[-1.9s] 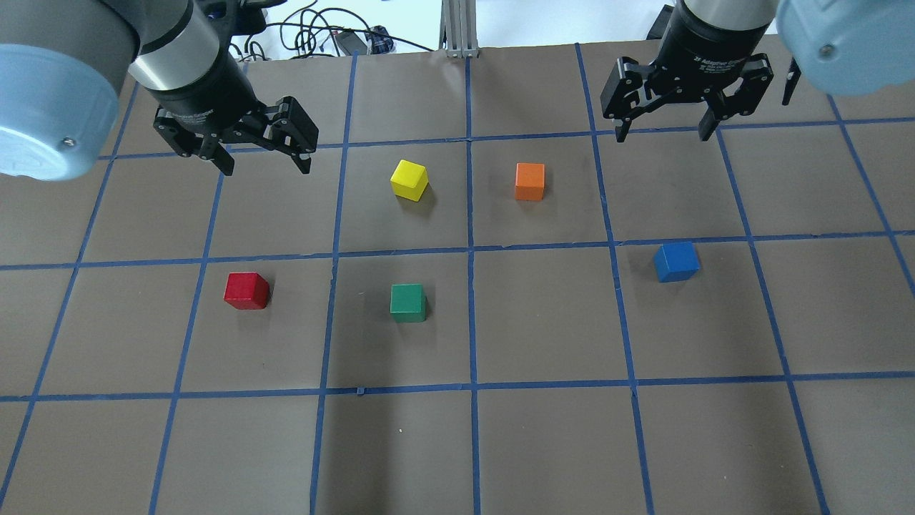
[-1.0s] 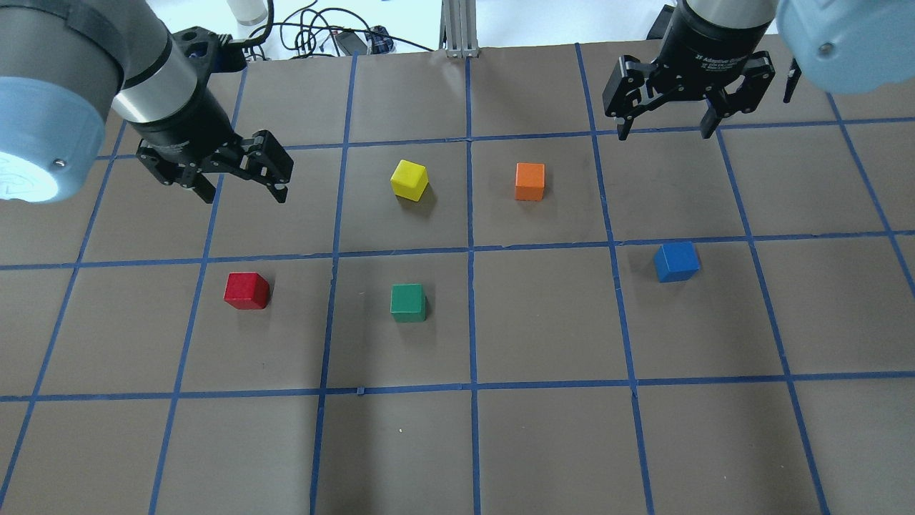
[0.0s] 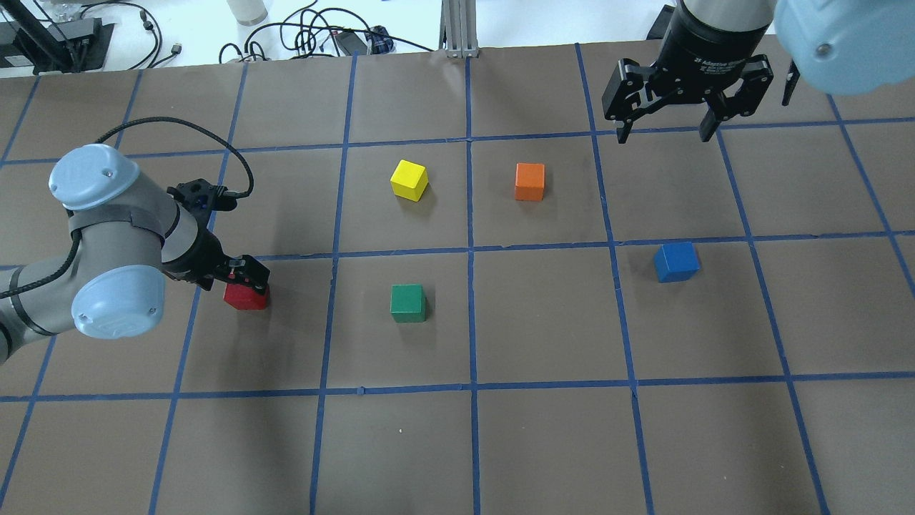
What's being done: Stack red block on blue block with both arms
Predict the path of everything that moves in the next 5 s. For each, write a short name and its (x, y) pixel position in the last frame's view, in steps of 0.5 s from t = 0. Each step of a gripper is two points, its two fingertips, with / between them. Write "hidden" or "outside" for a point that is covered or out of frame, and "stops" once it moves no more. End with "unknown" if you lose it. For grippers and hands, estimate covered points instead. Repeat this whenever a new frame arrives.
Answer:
red block: (247, 290) (246, 289) (246, 282) (325, 265) (405, 247) (479, 233) (490, 244) (499, 253) stops
robot's left gripper: (212, 284)/(262, 288) (224, 293)/(267, 296) (219, 279)/(248, 282) (276, 223)/(306, 224) (395, 207)/(426, 205) (464, 235)/(495, 234) (480, 250)/(510, 250) (458, 239)/(512, 238) (347, 188)/(406, 183) (206, 168)/(270, 163) (158, 164)/(226, 157)
robot's right gripper: (624, 137)/(699, 135) (624, 138)/(699, 136) (624, 139)/(699, 138) (625, 139)/(700, 137) (625, 139)/(700, 137) (625, 139)/(700, 137) (624, 139)/(700, 138) (624, 140)/(699, 139) (576, 190)/(647, 190) (497, 221)/(556, 226) (480, 234)/(534, 238)

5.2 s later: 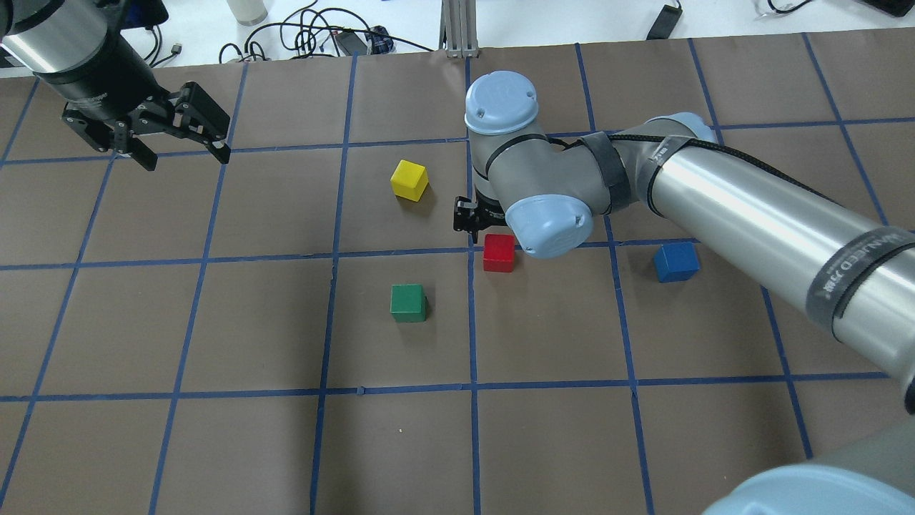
red block: (499, 253) (499, 253) (506, 245) (543, 222) (606, 218) (670, 225) (682, 230) (685, 240) (685, 245) stops
robot's right gripper: (480, 237)/(532, 240) (480, 244)/(530, 249) (492, 252)/(524, 256) (532, 219)/(564, 219) (645, 202)/(680, 196) (671, 227)/(705, 222) (669, 231)/(703, 227) (673, 241)/(706, 237) (672, 248)/(705, 244) stops

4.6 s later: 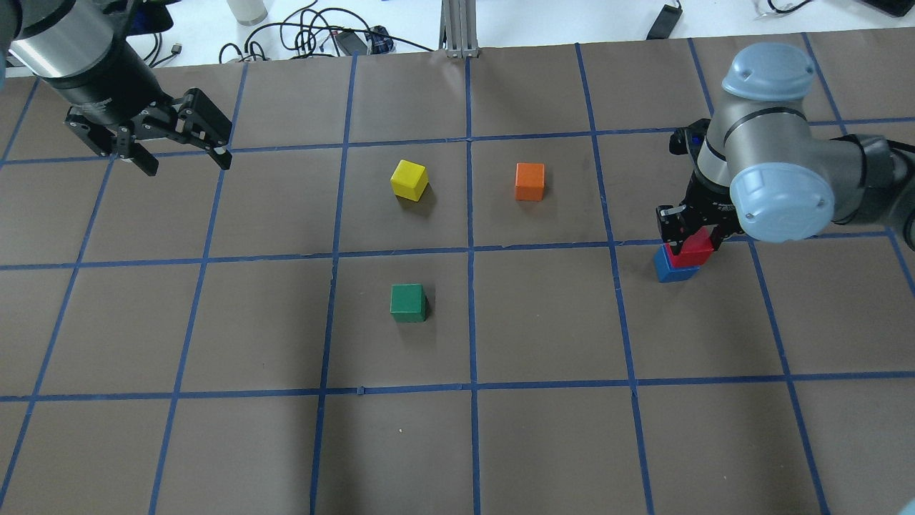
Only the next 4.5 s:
robot's left gripper: (158, 169)/(226, 164) (158, 169)/(226, 163) (158, 169)/(226, 164) (159, 170)/(227, 164) (159, 170)/(227, 164) (171, 167)/(240, 162) (196, 157)/(267, 155) (198, 164)/(270, 164) (197, 156)/(268, 156) (195, 156)/(267, 156)
robot's right gripper: (676, 248)/(710, 244) (677, 249)/(711, 246) (675, 253)/(708, 250) (672, 248)/(710, 244) (667, 237)/(725, 231) (658, 178)/(724, 170) (620, 147)/(695, 142) (619, 137)/(697, 134) (610, 134)/(687, 133) (609, 135)/(686, 135)

